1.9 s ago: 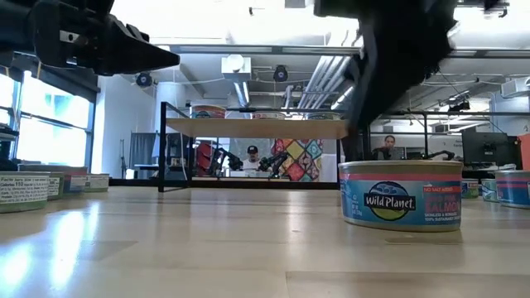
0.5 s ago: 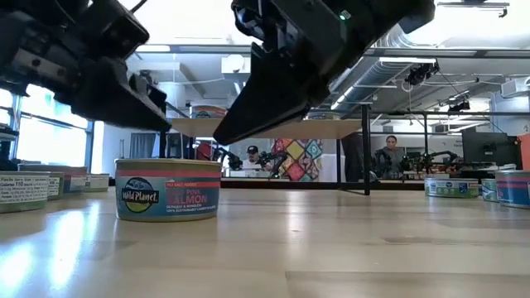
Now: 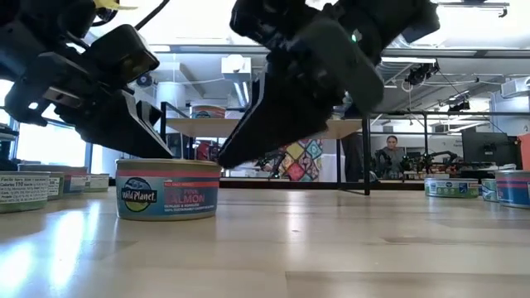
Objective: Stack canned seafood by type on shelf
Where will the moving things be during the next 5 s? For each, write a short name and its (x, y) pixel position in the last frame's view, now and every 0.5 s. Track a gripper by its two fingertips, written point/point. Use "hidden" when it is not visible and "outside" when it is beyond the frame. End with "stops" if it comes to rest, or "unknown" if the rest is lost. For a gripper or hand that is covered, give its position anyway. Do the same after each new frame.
blue and pink salmon can: (168, 190) (166, 182) (164, 171) (156, 171) (145, 186) (144, 188) (157, 187) (169, 186) (174, 181) (179, 176) (177, 170)
robot's left gripper: (168, 162)/(168, 162) (161, 160)/(161, 160) (172, 175)/(172, 175) (167, 184)/(167, 184) (173, 180)/(173, 180) (133, 158)/(133, 158) (151, 177)/(151, 177) (162, 157)/(162, 157) (161, 179)/(161, 179) (163, 181)/(163, 181) (163, 184)/(163, 184)
robot's right gripper: (223, 162)/(222, 157) (211, 158)/(210, 151) (202, 149)/(198, 138) (190, 139)/(189, 122) (182, 135)/(184, 122) (182, 134)/(182, 124) (182, 171)/(176, 147) (182, 170)/(177, 144) (188, 181)/(184, 153) (188, 190)/(184, 155) (185, 181)/(182, 146)

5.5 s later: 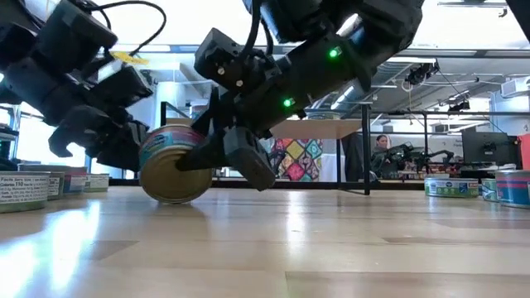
blue and pink salmon can: (176, 164) (185, 90) (191, 77) (203, 97) (202, 101) (200, 107) (201, 108) (201, 108) (201, 108) hidden hidden
robot's left gripper: (164, 176)/(164, 176) (139, 79)/(139, 79) (117, 77)/(117, 77) (118, 78)/(118, 78) (118, 78)/(118, 78) (118, 79)/(118, 79) (118, 79)/(118, 79) (118, 79)/(118, 79) (107, 86)/(107, 86) (87, 122)/(87, 122) (6, 169)/(6, 169)
robot's right gripper: (179, 160)/(182, 141) (196, 74)/(201, 59) (198, 60)/(201, 47) (203, 100)/(207, 88) (203, 116)/(208, 98) (199, 102)/(206, 89) (200, 100)/(209, 88) (192, 93)/(203, 82) (168, 100)/(172, 101) (149, 120)/(160, 127) (152, 117)/(167, 120)

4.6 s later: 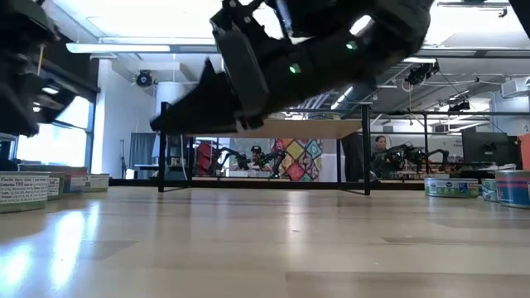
white and green tuna can: (0, 192) (10, 193) (96, 193) (102, 192) (105, 192) (113, 191) (125, 190) (131, 183) (135, 178) (138, 168) (135, 166)
robot's left gripper: (38, 134)/(38, 134) (19, 178)/(18, 178) (174, 104)/(174, 104) (125, 174)/(125, 174) (119, 175)/(119, 175) (122, 181)/(122, 181) (127, 186)/(127, 186) (130, 188)/(130, 188) (133, 189)/(133, 189) (136, 189)/(136, 189) (138, 189)/(138, 189)
robot's right gripper: (154, 123)/(167, 128) (144, 104)/(159, 108) (152, 118)/(168, 117) (161, 141)/(174, 139) (160, 141)/(173, 139) (137, 123)/(150, 118) (142, 153)/(152, 134) (142, 163)/(144, 135) (143, 180)/(145, 148) (143, 174)/(146, 143) (141, 159)/(146, 141)

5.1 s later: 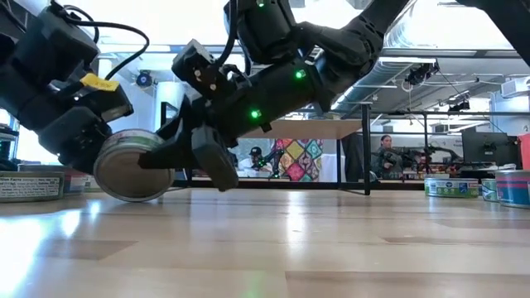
white and green tuna can: (134, 166) (169, 139) (258, 72) (263, 96) (264, 108) (264, 112) stops
robot's right gripper: (142, 159)/(145, 146) (173, 130)/(177, 119) (259, 67)/(261, 59) (265, 101)/(265, 93) (263, 112)/(264, 98) (276, 104)/(279, 90) (276, 90)/(282, 78) (301, 54)/(301, 60) (386, 109)/(377, 122) (479, 124)/(476, 128) (487, 124)/(489, 123)

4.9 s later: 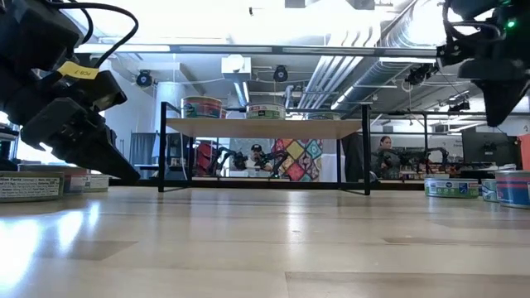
green albacore tuna can: hidden hidden hidden hidden hidden hidden (124, 199) (195, 197) (216, 196) (216, 196) (230, 183)
robot's left gripper: (137, 179)/(137, 179) (136, 179)/(136, 179) (134, 179)/(134, 179) (112, 166)/(112, 166) outside outside (130, 180)/(130, 180) (207, 176)/(207, 176) (219, 185)/(219, 185) (217, 178)/(217, 178) (213, 195)/(213, 195)
robot's right gripper: (493, 125)/(497, 124) (472, 127)/(472, 127) (460, 131)/(460, 131) (424, 165)/(424, 165) (332, 113)/(332, 113) (270, 109)/(270, 109) (253, 95)/(253, 96) (281, 108)/(280, 116) (267, 163)/(262, 158) (267, 168)/(261, 160) (266, 167)/(258, 151)

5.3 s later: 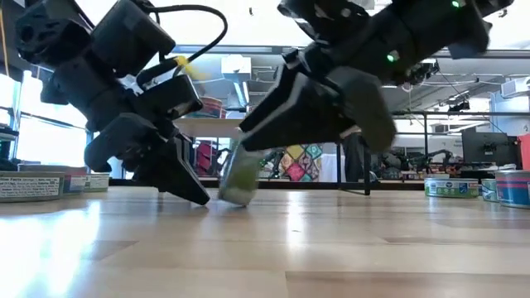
green albacore tuna can: (241, 173) (259, 182) (238, 190) (241, 191) (242, 192) (233, 193) (224, 193) (173, 194) (137, 195) (169, 192) (211, 182)
robot's left gripper: (205, 203)/(205, 203) (207, 200)/(207, 200) (214, 154)/(214, 154) (220, 168)/(220, 168) (216, 172)/(216, 172) (216, 173)/(216, 173) (220, 191)/(220, 191) (212, 182)/(212, 182) (87, 159)/(87, 159) (132, 181)/(132, 181) (199, 153)/(199, 153)
robot's right gripper: (244, 143)/(242, 127) (279, 156)/(277, 143) (257, 183)/(256, 177) (248, 167)/(244, 165) (272, 158)/(269, 155) (297, 205)/(301, 196) (244, 191)/(249, 189) (232, 203)/(243, 201) (216, 187)/(223, 186) (201, 185)/(206, 182) (240, 180)/(262, 184)

